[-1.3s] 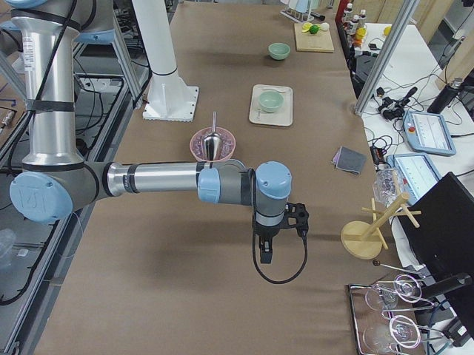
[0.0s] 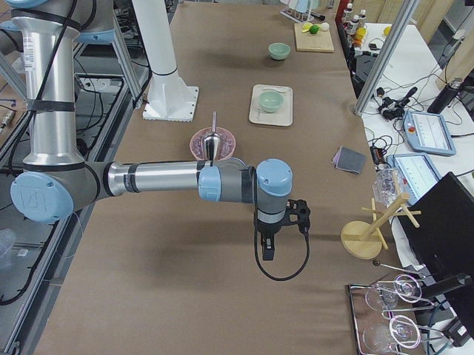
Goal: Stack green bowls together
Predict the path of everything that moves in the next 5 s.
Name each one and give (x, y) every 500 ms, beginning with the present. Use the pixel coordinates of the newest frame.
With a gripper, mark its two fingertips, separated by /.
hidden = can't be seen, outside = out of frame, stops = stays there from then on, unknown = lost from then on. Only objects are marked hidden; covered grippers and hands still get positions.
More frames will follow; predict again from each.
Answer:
green bowl: hidden hidden hidden (271, 198) (271, 198) (271, 198) (271, 198) (271, 198) (271, 198) (274, 173) (277, 137)
robot's left gripper: outside outside outside outside outside outside/(265, 4) (267, 4)/(266, 8) (268, 6)/(266, 11) (267, 6)/(265, 11) (264, 10)/(264, 15) (265, 19)/(265, 25)
robot's right gripper: (264, 229)/(266, 256) (263, 230)/(265, 257) (260, 232)/(262, 259) (261, 229)/(263, 256) (263, 208)/(266, 234) (269, 197)/(271, 219) (274, 198)/(277, 217) (273, 201)/(275, 217) (271, 207)/(272, 213) (273, 200)/(273, 201) (285, 153)/(285, 154)

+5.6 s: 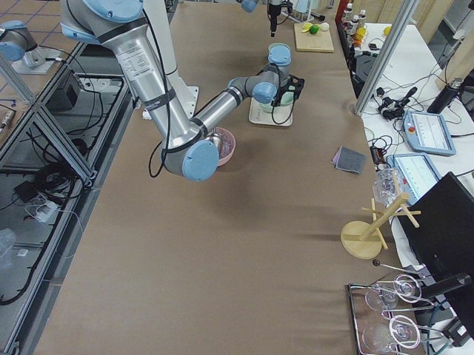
green bowl: (281, 97) (276, 98) (271, 98) (271, 98) (271, 98) hidden hidden hidden hidden (271, 98) (271, 98)
green bowl: (279, 51) (279, 51) (279, 51) (279, 51) (279, 51) (279, 51) (279, 51) (280, 58) (282, 67) (283, 76) (275, 86)
robot's left gripper: (271, 30)/(271, 37) (272, 32)/(272, 38) (272, 32)/(272, 39) (272, 32)/(273, 39) (273, 34)/(275, 41) (276, 39)/(277, 45) (276, 44)/(277, 47) (278, 46)/(278, 47) (283, 55)/(283, 55) (276, 71)/(276, 72) (265, 84)/(266, 85)
robot's right gripper: (278, 105)/(278, 106) (270, 98)/(269, 99) (268, 100)/(267, 101) (268, 100)/(267, 101) (274, 92)/(269, 103) (281, 98)/(274, 113) (281, 100)/(274, 116) (284, 103)/(277, 120) (286, 131)/(281, 149) (281, 162)/(279, 182) (280, 166)/(279, 186)

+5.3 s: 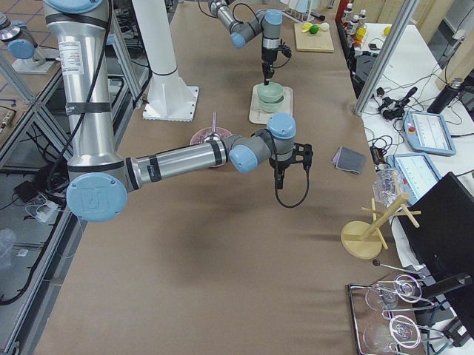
robot's left gripper: (265, 85)/(265, 85) (266, 85)/(266, 86) (267, 80)/(270, 84) (274, 44)/(276, 50) (274, 8)/(270, 15) outside outside stops
robot's right gripper: (280, 166)/(279, 186) (280, 166)/(279, 187) (279, 167)/(278, 188) (281, 171)/(279, 192) (279, 186)/(280, 208) (273, 206)/(276, 230) (270, 213)/(273, 238) (269, 215)/(272, 240) (270, 213)/(274, 238) (272, 209)/(276, 234) (269, 196)/(273, 221)

